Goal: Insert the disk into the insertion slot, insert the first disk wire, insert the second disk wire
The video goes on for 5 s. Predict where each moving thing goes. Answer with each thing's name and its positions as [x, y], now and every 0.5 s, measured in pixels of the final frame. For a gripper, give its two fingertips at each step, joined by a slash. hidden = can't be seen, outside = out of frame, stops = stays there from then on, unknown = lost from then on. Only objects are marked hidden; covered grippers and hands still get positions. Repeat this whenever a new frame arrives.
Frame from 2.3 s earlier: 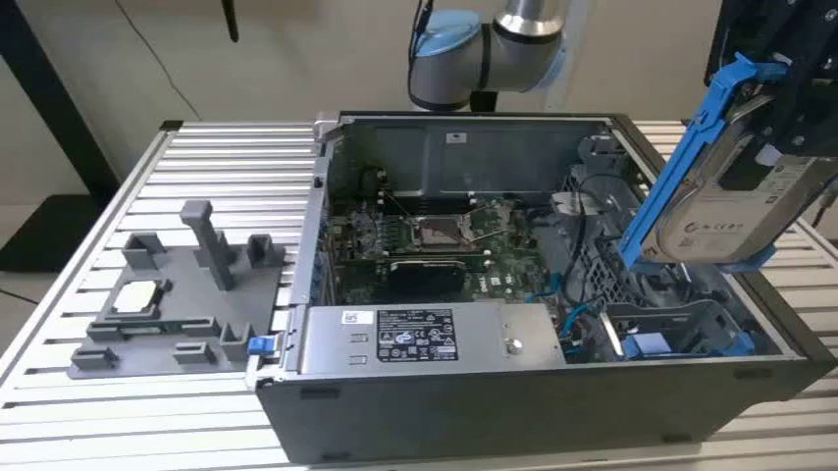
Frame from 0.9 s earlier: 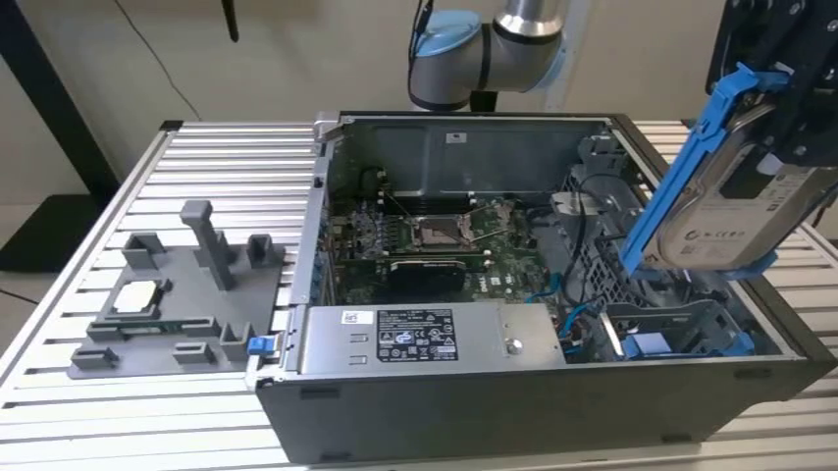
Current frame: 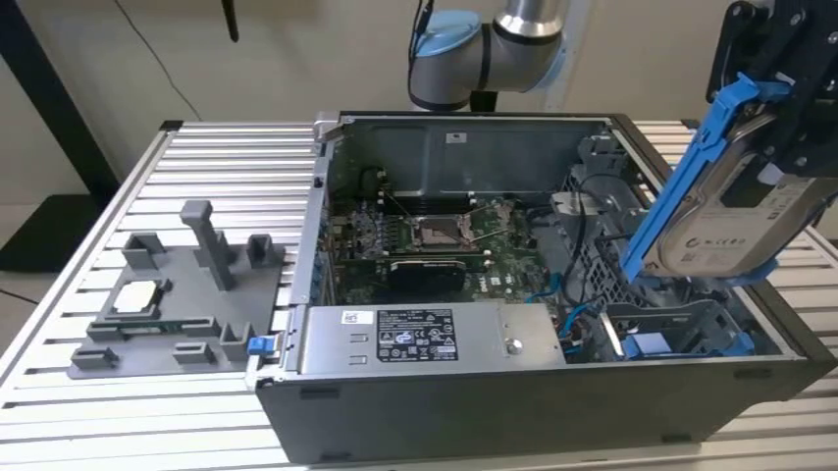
hard disk in blue caddy: [746, 195] [745, 201] [744, 208] [744, 214] [744, 218] [744, 221] [744, 221] [743, 223] [740, 227] [736, 235] [733, 241]
gripper: [724, 191]/[724, 191] [724, 197]/[724, 197] [724, 204]/[724, 204] [723, 209]/[723, 209] [723, 215]/[723, 215] [723, 218]/[723, 218] [723, 218]/[723, 218] [723, 218]/[723, 218] [721, 221]/[721, 221] [716, 228]/[716, 228] [712, 236]/[712, 236]

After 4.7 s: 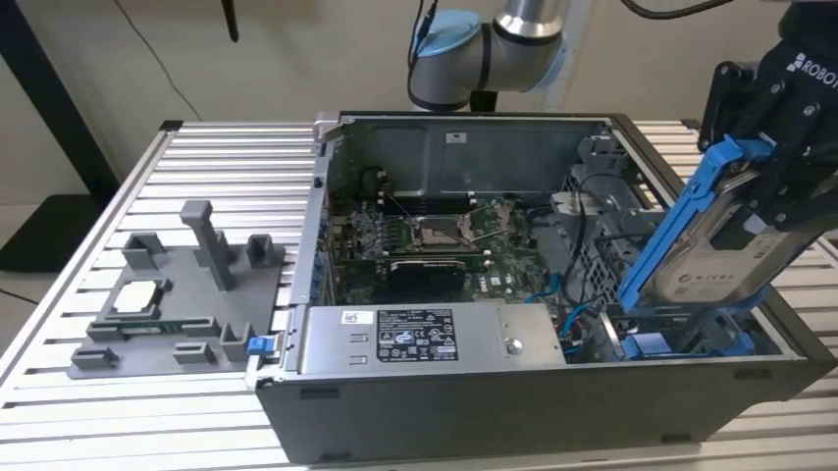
hard disk in blue caddy: [735, 238] [733, 243] [731, 245] [729, 248] [724, 256] [720, 261] [719, 262] [718, 264] stops
gripper: [714, 231]/[714, 231] [711, 238]/[711, 238] [710, 239]/[710, 239] [708, 242]/[708, 242] [704, 249]/[704, 249] [702, 255]/[702, 255] stops

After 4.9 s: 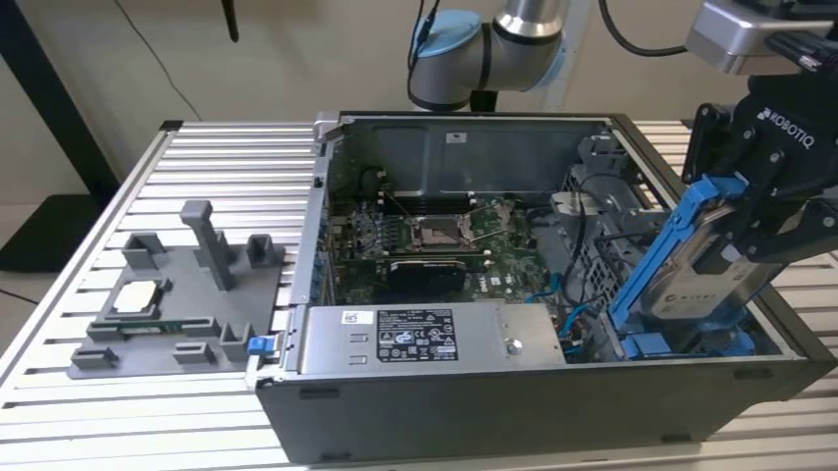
hard disk in blue caddy: [712, 264] [712, 265] [708, 269] [705, 274] [700, 280] [697, 285] [695, 289] [663, 332] [643, 357] stops
gripper: [697, 257]/[697, 257] [696, 257]/[696, 257] [692, 260]/[692, 260] [688, 265]/[688, 265] [682, 273]/[682, 273] [677, 279]/[677, 279] [675, 281]/[675, 281] [659, 235]/[714, 314] [660, 233]/[715, 312] [663, 226]/[719, 305] [663, 218]/[721, 295]

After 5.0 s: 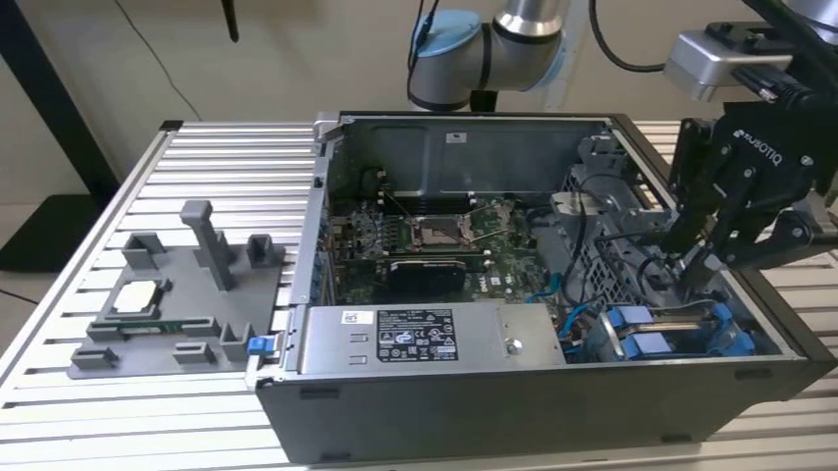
gripper: [663, 218]/[721, 295] [657, 208]/[711, 282] [651, 199]/[701, 270] [647, 191]/[692, 263] [644, 186]/[686, 259] [643, 190]/[684, 264] [652, 233]/[652, 233] [651, 233]/[651, 233] [658, 246]/[658, 246] [660, 250]/[660, 250] [663, 255]/[663, 255]

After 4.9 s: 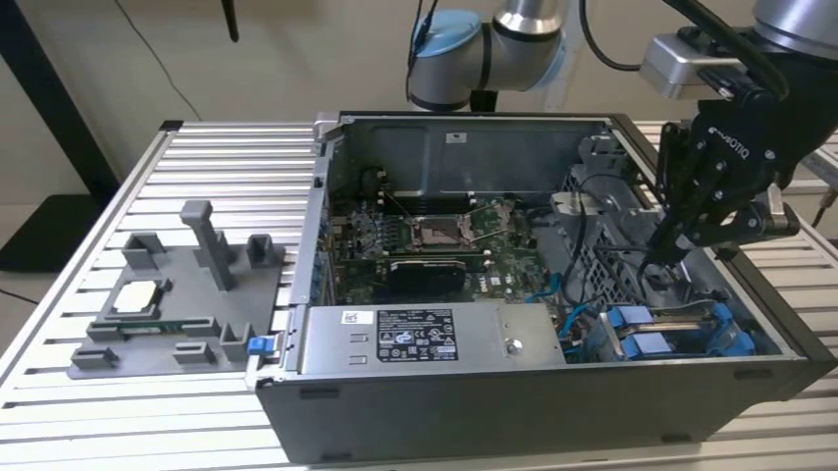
gripper: [662, 254]/[662, 254] [664, 256]/[664, 256] [665, 257]/[665, 257] [665, 257]/[665, 257] [666, 260]/[666, 260] [668, 265]/[668, 265] [671, 269]/[671, 269] [671, 269]/[671, 269] [671, 273]/[671, 273] [673, 278]/[673, 278] [678, 281]/[678, 281]

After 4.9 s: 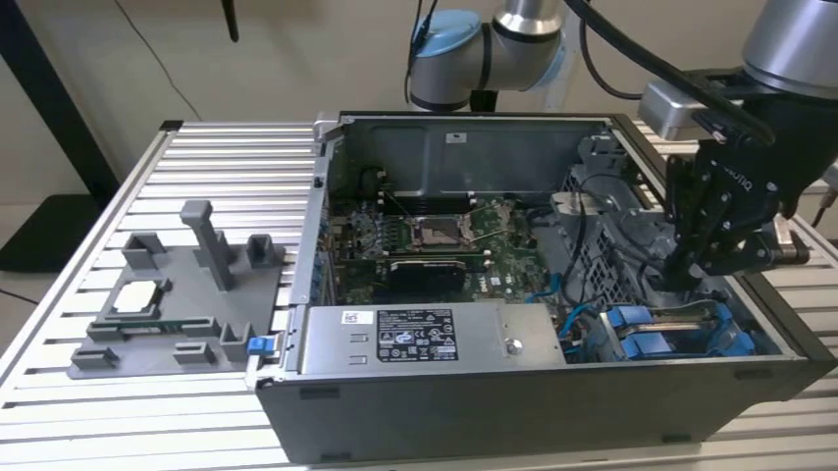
gripper: [677, 281]/[677, 281] [681, 284]/[681, 284] [684, 289]/[684, 289] [686, 290]/[686, 290] [686, 291]/[686, 291] [689, 295]/[689, 295] [693, 297]/[693, 297] stops

